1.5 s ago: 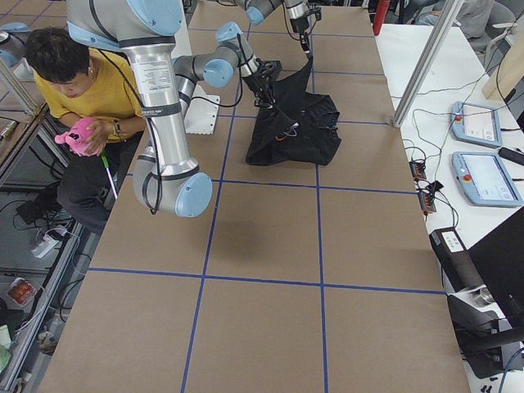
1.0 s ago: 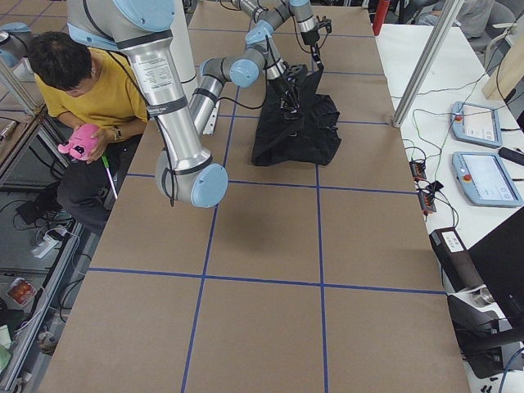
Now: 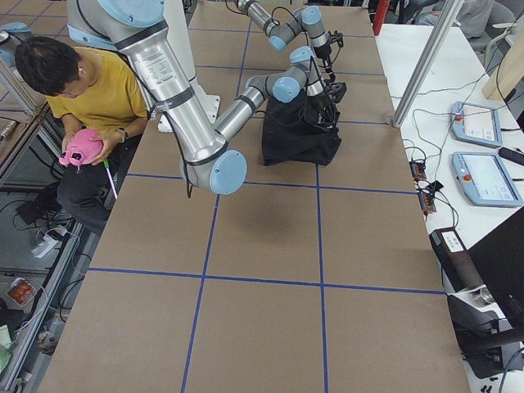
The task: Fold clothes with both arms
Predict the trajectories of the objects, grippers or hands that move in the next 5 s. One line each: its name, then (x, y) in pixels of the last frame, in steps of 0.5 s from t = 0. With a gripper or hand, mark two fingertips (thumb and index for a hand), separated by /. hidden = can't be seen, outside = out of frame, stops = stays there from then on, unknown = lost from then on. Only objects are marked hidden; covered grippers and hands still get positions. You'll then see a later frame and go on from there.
pink plush toy: (83, 148) (86, 150) (89, 152) (91, 152) (92, 152) (92, 151) (92, 151) (89, 145) (89, 140) (89, 134) (89, 128)
hand on the left: (72, 138)/(63, 151) (79, 137)/(72, 149) (86, 136)/(81, 146) (90, 134)/(86, 143) (94, 131)/(90, 140) (86, 136)/(80, 146) (76, 142)/(67, 153) (73, 140)/(74, 155) (74, 137)/(77, 153) (76, 134)/(78, 149) (79, 131)/(78, 145)
hand on the right: (93, 138)/(92, 159) (96, 140)/(96, 159) (100, 142)/(101, 159) (102, 142)/(103, 159) (104, 142)/(104, 158) (104, 142)/(104, 158) (105, 142)/(104, 158) (102, 142)/(99, 160) (101, 137)/(94, 154) (99, 129)/(91, 144) (98, 120)/(87, 134)
robot's left gripper: (332, 78)/(332, 78) (337, 86)/(337, 86) (337, 88)/(337, 88) (342, 83)/(342, 83) (344, 80)/(344, 80) (345, 80)/(344, 81) (334, 69)/(329, 77) (314, 63)/(308, 69) (296, 77)/(290, 83) (293, 82)/(288, 87) (292, 85)/(290, 87)
robot's right gripper: (333, 131)/(333, 131) (337, 144)/(336, 145) (336, 150)/(336, 151) (336, 153)/(336, 153) (335, 156)/(335, 156) (334, 155)/(334, 157) (333, 142)/(331, 154) (328, 136)/(326, 151) stops

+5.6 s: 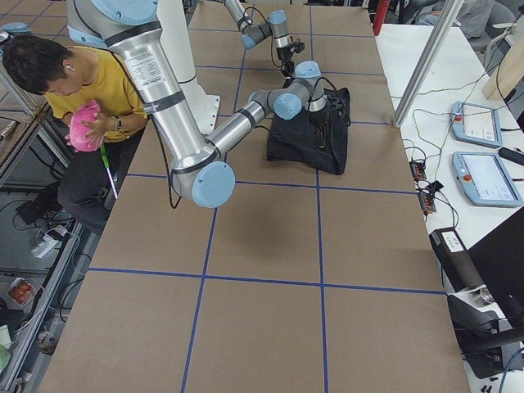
black T-shirt: (309, 129) (317, 118) (326, 107) (333, 102) stops
pink plush toy: (86, 127) (84, 126) (83, 125) (86, 135) (89, 137) (87, 129) (81, 117) (78, 107) (86, 104) (95, 101) (102, 102)
hand on the left: (72, 132)/(73, 146) (72, 131)/(74, 145) (72, 131)/(75, 145) (73, 136)/(77, 152) (76, 137)/(77, 153) (73, 127)/(73, 142) (67, 112)/(67, 126) (63, 100)/(64, 113) (71, 98)/(72, 110) (79, 97)/(80, 107) (86, 97)/(86, 106)
hand on the right: (95, 115)/(82, 124) (96, 113)/(83, 121) (96, 111)/(83, 118) (97, 118)/(90, 130) (94, 116)/(85, 125) (92, 109)/(81, 119) (92, 102)/(80, 116) (93, 95)/(80, 113) (101, 92)/(91, 107) (109, 88)/(102, 101) (113, 88)/(107, 100)
robot's left gripper: (291, 84)/(290, 84) (304, 74)/(304, 74) (337, 66)/(337, 66) (356, 66)/(356, 66) (358, 55)/(354, 60) (346, 46)/(340, 54) (340, 45)/(335, 52) stops
robot's right gripper: (325, 135)/(323, 150) (319, 129)/(318, 144) (317, 125)/(316, 140) (315, 124)/(314, 139) (318, 116)/(318, 130) (338, 102)/(336, 117) (344, 103)/(343, 118) (339, 114)/(338, 127) (338, 118)/(336, 130) (336, 120)/(335, 128) (335, 122)/(335, 124)

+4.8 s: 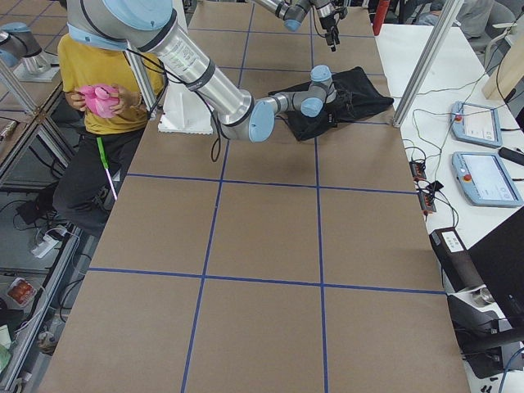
black T-shirt: (333, 103) (330, 109) (326, 115) (322, 120) (316, 123) (311, 127) stops
pink plush toy: (100, 100) (105, 105) (110, 109) (106, 109) (95, 104) (83, 99) (91, 104) (92, 103) (91, 109) (92, 121) (92, 136)
hand on the left: (84, 97)/(84, 106) (89, 97)/(89, 106) (93, 97)/(94, 106) (91, 100)/(94, 109) (82, 106)/(90, 116) (74, 112)/(85, 123) (80, 117)/(86, 128) (74, 107)/(79, 116) (70, 109)/(73, 118) (71, 120)/(71, 131) (74, 124)/(72, 134)
hand on the right: (114, 86)/(108, 98) (111, 90)/(105, 102) (108, 94)/(101, 106) (106, 98)/(100, 109) (105, 102)/(99, 112) (103, 106)/(99, 115) (102, 115)/(97, 124) (100, 105)/(95, 113) (99, 106)/(94, 113) (99, 117)/(94, 126) (100, 125)/(98, 133)
robot's right gripper: (336, 120)/(335, 127) (334, 121)/(334, 122) (325, 132)/(325, 133) (302, 136)/(302, 136) (293, 139)/(293, 140) (294, 134)/(294, 138) (283, 114)/(281, 127) (268, 119)/(268, 131) (262, 131)/(263, 137) (261, 137)/(262, 140) (260, 138)/(260, 141)

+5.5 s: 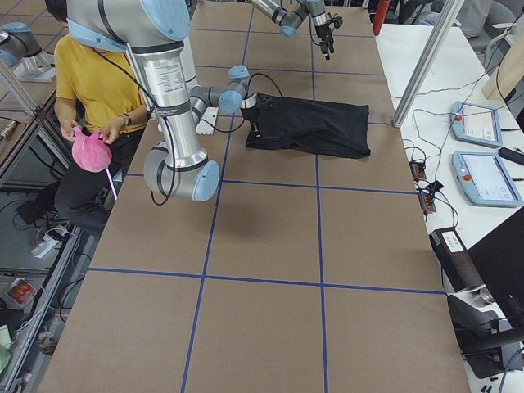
pink plush toy: (92, 151) (92, 151) (92, 151) (91, 152) (90, 153) (89, 154) (83, 132) (75, 104) (72, 112) (70, 125) (70, 132)
hand on the left: (78, 127)/(74, 138) (78, 127)/(74, 138) (78, 128)/(74, 138) (80, 129)/(75, 139) (82, 131)/(77, 140) (84, 133)/(78, 141) (78, 127)/(76, 134) (70, 120)/(72, 126) (69, 120)/(71, 128) stops
hand on the right: (102, 132)/(102, 140) (102, 132)/(102, 140) (102, 132)/(102, 141) (102, 133)/(102, 141) (102, 134)/(102, 142) (102, 135)/(102, 142) (99, 125)/(97, 134) (95, 112)/(89, 122) (95, 114)/(89, 123) (95, 118)/(91, 124) (96, 121)/(93, 128)
robot's left gripper: (332, 54)/(327, 61) (332, 54)/(327, 61) (332, 54)/(327, 61) (332, 55)/(327, 61) (332, 54)/(328, 60) (323, 62)/(319, 66) (296, 75)/(295, 77) (267, 88)/(267, 91) (252, 98)/(252, 101) stops
robot's right gripper: (259, 139)/(259, 140) (260, 140)/(260, 140) (254, 147)/(254, 147) (247, 149)/(247, 149) (248, 139)/(249, 146) (264, 119)/(264, 133) (270, 111)/(270, 127) stops

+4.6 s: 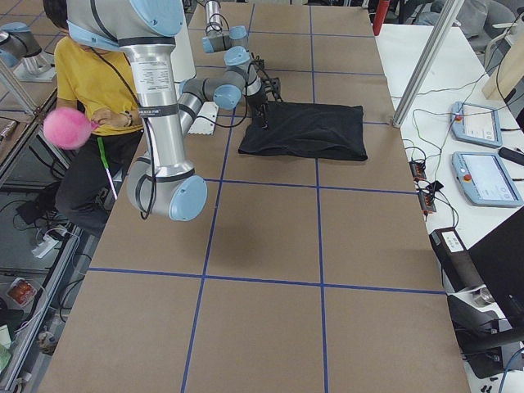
pink plush toy: (69, 129) (71, 133) (71, 118) (73, 123) (77, 136) (81, 140) (86, 127) (88, 122) (86, 124) (85, 118) (84, 113)
hand on the left: (70, 123)/(69, 133) (71, 122)/(70, 131) (71, 127)/(70, 135) (70, 127)/(68, 135) (69, 125)/(65, 134) (68, 123)/(63, 132) (67, 122)/(63, 130) (66, 115)/(63, 122) (67, 105)/(64, 113) (69, 105)/(67, 115) (70, 105)/(70, 116)
hand on the right: (95, 119)/(91, 124) (96, 122)/(93, 129) (95, 120)/(90, 127) (95, 121)/(91, 129) (96, 124)/(93, 132) (97, 127)/(93, 135) (98, 132)/(89, 139) (99, 133)/(91, 146) (100, 128)/(97, 148) (102, 120)/(96, 139) (105, 112)/(96, 130)
robot's right gripper: (268, 113)/(268, 129) (268, 113)/(268, 129) (268, 113)/(268, 129) (268, 113)/(268, 129) (268, 113)/(268, 129) (269, 114)/(267, 130) (269, 120)/(262, 134) (261, 125)/(253, 138) (262, 134)/(254, 146) (262, 135)/(255, 147) (262, 136)/(259, 141)

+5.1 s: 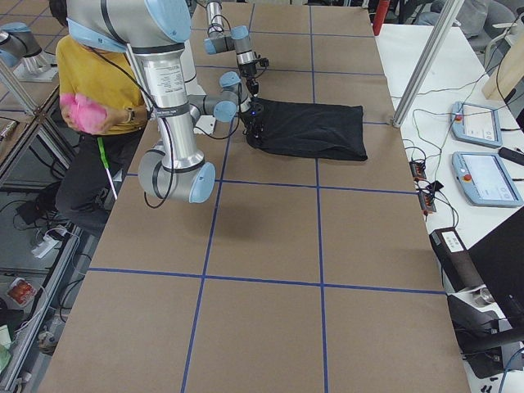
black T-shirt: (307, 130) (295, 127) (284, 125) (274, 123) (269, 125) (265, 127) (267, 128) (270, 130) (274, 131) (277, 132) (280, 134)
pink plush toy: (84, 112) (86, 116) (87, 121) (88, 123) (88, 121) (88, 118) (91, 117) (93, 117) stops
hand on the left: (70, 105)/(70, 116) (73, 109)/(73, 122) (75, 113)/(75, 127) (76, 114)/(75, 128) (75, 108)/(69, 118) (75, 102)/(64, 108) (77, 103)/(68, 110) (79, 106)/(75, 114) (82, 108)/(81, 118) (82, 105)/(81, 115) (82, 102)/(81, 112)
hand on the right: (105, 111)/(96, 129) (104, 112)/(96, 131) (104, 113)/(97, 134) (104, 113)/(97, 135) (104, 112)/(96, 133) (105, 111)/(95, 131) (100, 109)/(92, 126) (95, 107)/(89, 121) (90, 105)/(86, 115) (91, 103)/(87, 113) (92, 101)/(88, 111)
robot's left gripper: (256, 103)/(256, 103) (256, 102)/(256, 102) (251, 90)/(251, 90) (234, 67)/(234, 67) (232, 64)/(232, 64) (250, 79)/(250, 79) (268, 80)/(268, 80) (284, 90)/(284, 90) (292, 96)/(292, 96) (297, 104)/(297, 104) (300, 105)/(300, 105)
robot's right gripper: (262, 136)/(259, 140) (263, 134)/(262, 135) (258, 121)/(257, 123) (222, 101)/(221, 103) (219, 96)/(218, 98) (238, 103)/(236, 104) (259, 104)/(258, 105) (272, 112)/(270, 114) (285, 117)/(284, 119) (294, 125)/(293, 126) (304, 132)/(302, 134)

